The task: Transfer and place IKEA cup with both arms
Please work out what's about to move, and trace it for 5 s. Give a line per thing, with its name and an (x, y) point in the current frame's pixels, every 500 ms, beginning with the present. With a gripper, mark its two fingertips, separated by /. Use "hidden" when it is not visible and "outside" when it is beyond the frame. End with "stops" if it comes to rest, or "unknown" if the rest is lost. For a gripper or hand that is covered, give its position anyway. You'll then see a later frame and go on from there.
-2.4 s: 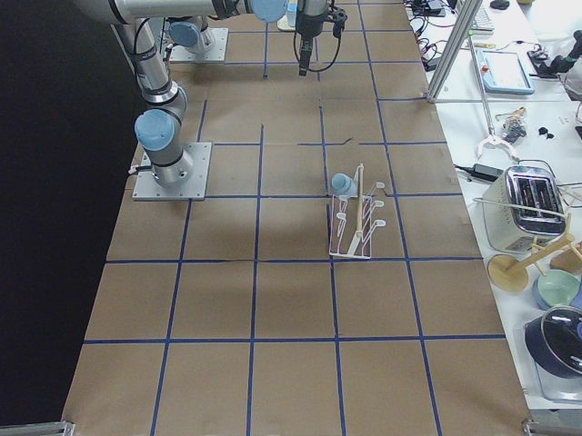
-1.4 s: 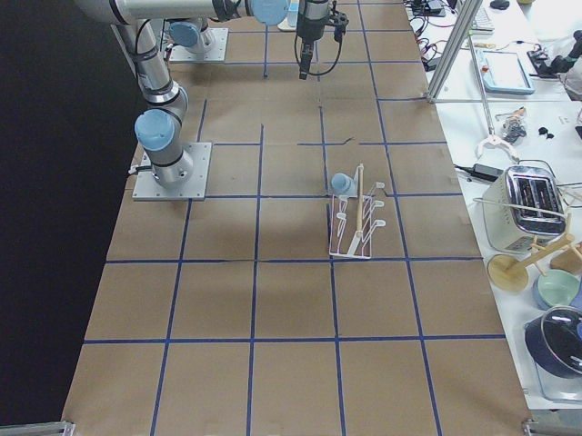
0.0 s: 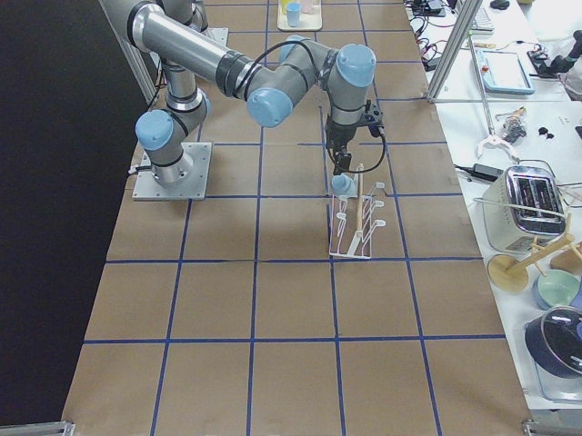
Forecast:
light blue cup: (343, 185) (343, 185) (343, 185) (343, 185) (343, 185) (343, 183) (343, 180) (328, 154) (312, 126) hidden hidden
robot's right gripper: (330, 149)/(337, 174) (338, 161)/(345, 185) (334, 168)/(341, 191) (333, 173)/(341, 195) (334, 174)/(340, 196) (334, 177)/(339, 194) (333, 172)/(338, 187) (325, 155)/(330, 172) (302, 115)/(305, 133) (277, 69)/(281, 90) (284, 42)/(288, 64)

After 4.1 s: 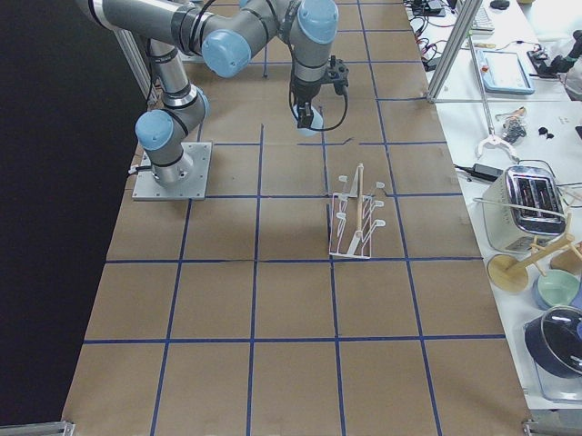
robot's left gripper: outside outside outside outside outside outside (306, 2)/outside (299, 17)/outside (296, 14)/outside (298, 13)/outside (297, 7)/outside
robot's right gripper: (297, 108)/(301, 127) (275, 64)/(280, 86) (288, 39)/(292, 61) (301, 22)/(301, 43) (294, 14)/(292, 34) (286, 13)/(283, 33) (288, 10)/(286, 30) (291, 7)/(288, 27) stops

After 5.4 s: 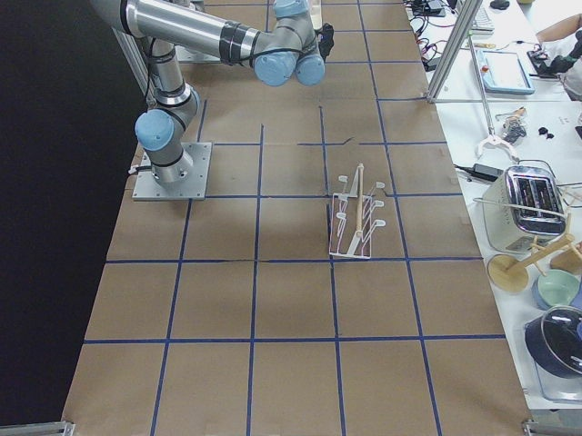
robot's left gripper: outside outside outside (289, 5)/(289, 4) (285, 20)/(285, 19) (298, 13)/(298, 13) (309, 7)/(308, 7) (309, 7)/(308, 7) (308, 11)/(308, 11) (308, 12)/(307, 13) (313, 4)/(308, 13)
robot's right gripper: (292, 6)/(290, 27) (295, 3)/(292, 28) (301, 7)/(298, 36) (310, 27)/(308, 58) (318, 31)/(318, 60) (321, 44)/(319, 63) (320, 58)/(318, 75) (318, 55)/(315, 73) stops

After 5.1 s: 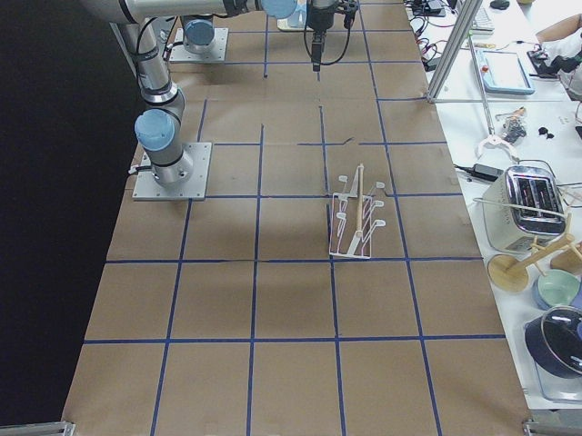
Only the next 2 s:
robot's left gripper: (315, 1)/(309, 12) outside/(317, 1) outside/(312, 4) outside outside

